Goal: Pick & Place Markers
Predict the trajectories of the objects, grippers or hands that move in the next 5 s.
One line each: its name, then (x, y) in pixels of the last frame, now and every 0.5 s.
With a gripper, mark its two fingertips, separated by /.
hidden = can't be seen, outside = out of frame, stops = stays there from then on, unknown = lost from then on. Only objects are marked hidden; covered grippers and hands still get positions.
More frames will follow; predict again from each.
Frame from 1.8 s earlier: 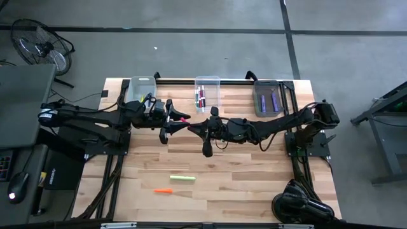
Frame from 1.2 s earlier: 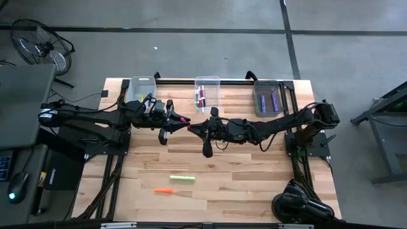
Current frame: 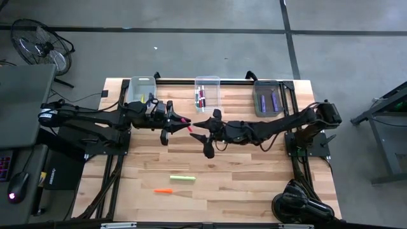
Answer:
pink marker: (186, 125) (181, 112) (162, 96) (147, 85) (143, 87) (142, 91) (143, 96) (144, 99) stops
robot's left gripper: (190, 121)/(190, 123) (184, 108)/(184, 109) (166, 91)/(167, 92) (147, 79)/(149, 79) (141, 80)/(143, 81) (143, 86)/(144, 86) (144, 91)/(146, 91) (144, 94)/(147, 95) stops
robot's right gripper: (190, 134)/(193, 125) (208, 124)/(212, 117) (217, 127)/(221, 119) (225, 125)/(230, 119) (226, 123)/(232, 117) stops

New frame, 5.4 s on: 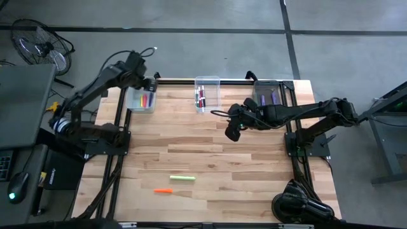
robot's left gripper: (144, 84)/(150, 85) (164, 91)/(167, 96) (173, 113)/(174, 118) (173, 131)/(173, 138) (176, 150)/(175, 157) (176, 160)/(176, 167) (174, 171)/(173, 178) (177, 173)/(176, 180) stops
robot's right gripper: (227, 121)/(232, 114) (227, 122)/(231, 115) (226, 125)/(230, 118) (226, 127)/(230, 120) (226, 128)/(229, 121) (235, 140)/(237, 132) (238, 155)/(239, 146) (240, 162)/(241, 152) stops

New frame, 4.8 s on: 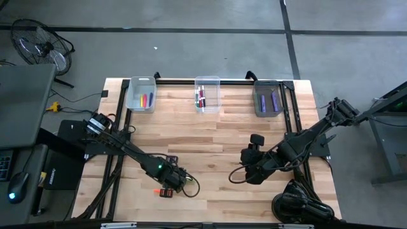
light green highlighter: (182, 178) (182, 178) (185, 173) (195, 160) (209, 147) (214, 142) (215, 142) stops
robot's left gripper: (176, 173)/(175, 179) (176, 175)/(176, 178) (178, 172)/(178, 175) (188, 161)/(188, 163) (207, 148)/(207, 151) (211, 146)/(212, 149) (212, 145)/(212, 148) (213, 144)/(213, 147) (213, 144)/(213, 147) (212, 144)/(213, 148) (210, 139)/(213, 151)
robot's right gripper: (241, 163)/(242, 153) (240, 162)/(242, 153) (241, 163)/(242, 153) (238, 164)/(239, 155) (223, 162)/(224, 152) (211, 152)/(212, 142) (214, 145)/(215, 136) (214, 145)/(215, 138) (211, 146)/(211, 142) (211, 145)/(211, 142) (211, 142)/(211, 139)

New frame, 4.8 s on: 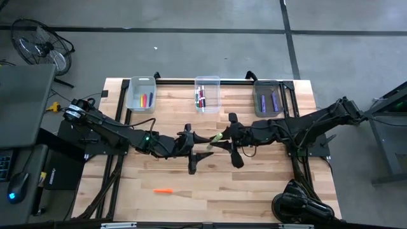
light green highlighter: (214, 142) (220, 135) (225, 128) hidden hidden hidden (268, 91) (271, 94) (268, 97) (266, 100) (268, 101)
robot's left gripper: (212, 140)/(214, 151) (201, 131)/(204, 143) (172, 112)/(177, 123) (163, 110)/(168, 120) (159, 111)/(164, 121) (151, 109)/(156, 119) (146, 109)/(150, 119) (148, 114)/(152, 124) stops
robot's right gripper: (211, 144)/(211, 141) (213, 142)/(213, 139) (218, 140)/(219, 137) (224, 123)/(226, 122) (239, 105)/(241, 104) (250, 98)/(252, 98) (263, 94)/(265, 94) (270, 91)/(273, 91) (267, 92)/(270, 92) (264, 99)/(267, 99) (265, 100)/(268, 99)

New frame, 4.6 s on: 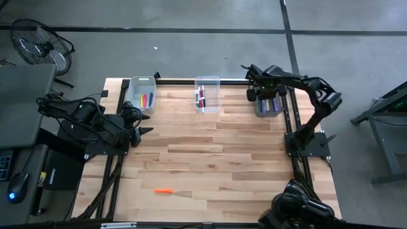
robot's left gripper: (149, 116)/(153, 126) (149, 116)/(153, 126) (149, 116)/(153, 126) (148, 116)/(151, 125) (151, 131)/(152, 141) (154, 154)/(155, 165) (156, 175)/(157, 186) (159, 185)/(159, 196) (161, 188)/(160, 199) stops
robot's right gripper: (265, 100)/(267, 99) (265, 100)/(268, 99) (264, 98)/(268, 97) (257, 89)/(260, 88) (251, 99)/(254, 97) (249, 108)/(251, 105) (257, 110)/(258, 107) (249, 126)/(249, 123) (251, 131)/(250, 128) (257, 129)/(257, 125) (258, 131)/(258, 127)

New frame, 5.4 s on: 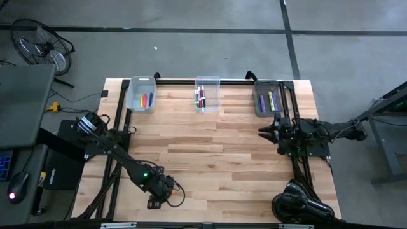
orange marker: hidden hidden hidden hidden hidden hidden hidden (187, 176) (188, 162) (177, 139) (157, 115)
robot's left gripper: (164, 186)/(163, 196) (164, 182)/(163, 193) (168, 179)/(167, 190) (168, 179)/(167, 189) (166, 183)/(166, 188) (166, 186)/(166, 187) (169, 185)/(169, 186) (182, 184)/(182, 185) (191, 160)/(192, 162) (181, 135)/(182, 136) (161, 112)/(163, 113)

